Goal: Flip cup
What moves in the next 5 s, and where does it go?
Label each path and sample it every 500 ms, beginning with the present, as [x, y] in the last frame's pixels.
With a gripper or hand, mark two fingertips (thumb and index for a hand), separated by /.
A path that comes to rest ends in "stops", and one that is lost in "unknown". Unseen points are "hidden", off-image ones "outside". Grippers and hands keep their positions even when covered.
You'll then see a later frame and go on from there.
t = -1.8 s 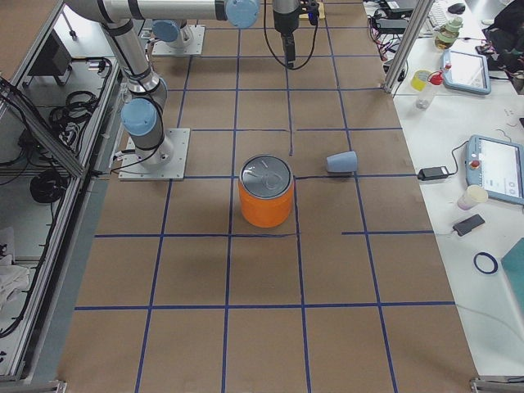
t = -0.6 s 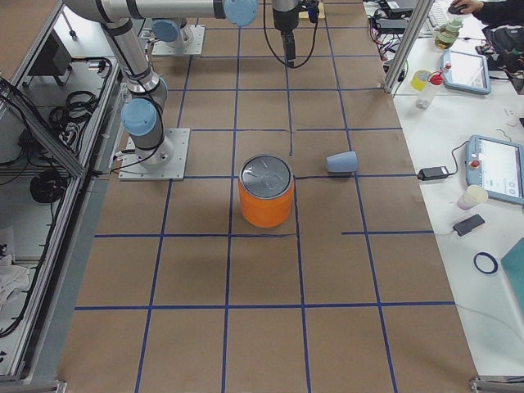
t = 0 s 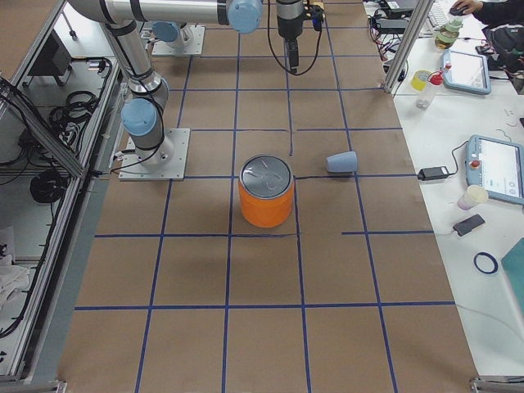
light blue cup: [342, 162] [342, 162] [342, 162] [342, 162] [342, 162] [338, 148] [332, 121] [322, 99] [314, 90] [308, 84] [301, 79]
person's hand: [461, 13]/[452, 8] [461, 13]/[452, 8] [460, 13]/[452, 8] [458, 11]/[449, 6] [453, 7]/[443, 4] [449, 8]/[438, 6] [446, 13]/[433, 10] [448, 12]/[434, 7] [451, 11]/[438, 6] [455, 11]/[444, 6] [458, 11]/[450, 6]
robot's right gripper: [291, 57]/[294, 74] [313, 99]/[316, 117] [331, 143]/[336, 161] [335, 156]/[339, 175] [337, 159]/[341, 175] [335, 149]/[341, 163] [326, 119]/[339, 127] [313, 99]/[329, 101] [303, 89]/[318, 87] [293, 82]/[307, 79] [291, 82]/[306, 80]

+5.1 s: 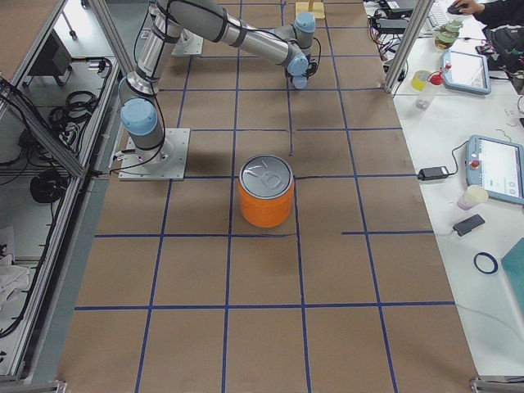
robot's left gripper: outside outside outside outside outside outside [285, 12]/[287, 14] [291, 43]/[294, 42] [294, 60]/[298, 57] [295, 69]/[301, 65] [296, 72]/[302, 68]
robot's right gripper: [291, 82]/[305, 80] [290, 81]/[308, 79] [296, 74]/[316, 71] [300, 66]/[322, 68] [293, 58]/[313, 67] [286, 49]/[294, 66] [288, 50]/[288, 66] stops

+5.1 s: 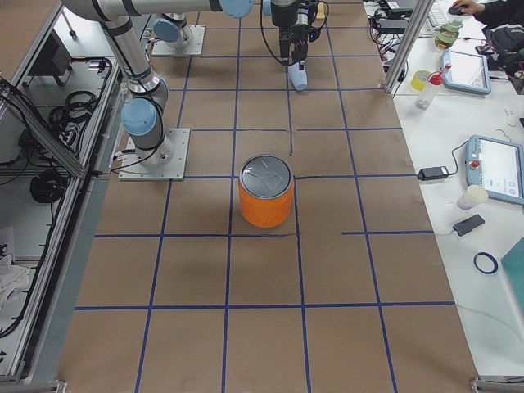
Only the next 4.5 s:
light blue cup: [298, 77] [305, 68] [310, 56] [312, 41] [314, 26] [315, 28] stops
person's hand: [460, 12]/[452, 7] [460, 12]/[452, 7] [460, 12]/[452, 7] [460, 12]/[452, 7] [460, 12]/[452, 7] [460, 12]/[452, 7] [460, 12]/[452, 7] [460, 12]/[452, 7] [463, 12]/[456, 6] [466, 11]/[462, 5]
robot's left gripper: [297, 73]/[302, 70] [306, 66]/[307, 66] [315, 54]/[316, 54] [315, 42]/[315, 42] [313, 27]/[313, 28] [314, 31]/[314, 32] [314, 33]/[314, 34] [311, 16]/[310, 24] outside/[293, 3] outside

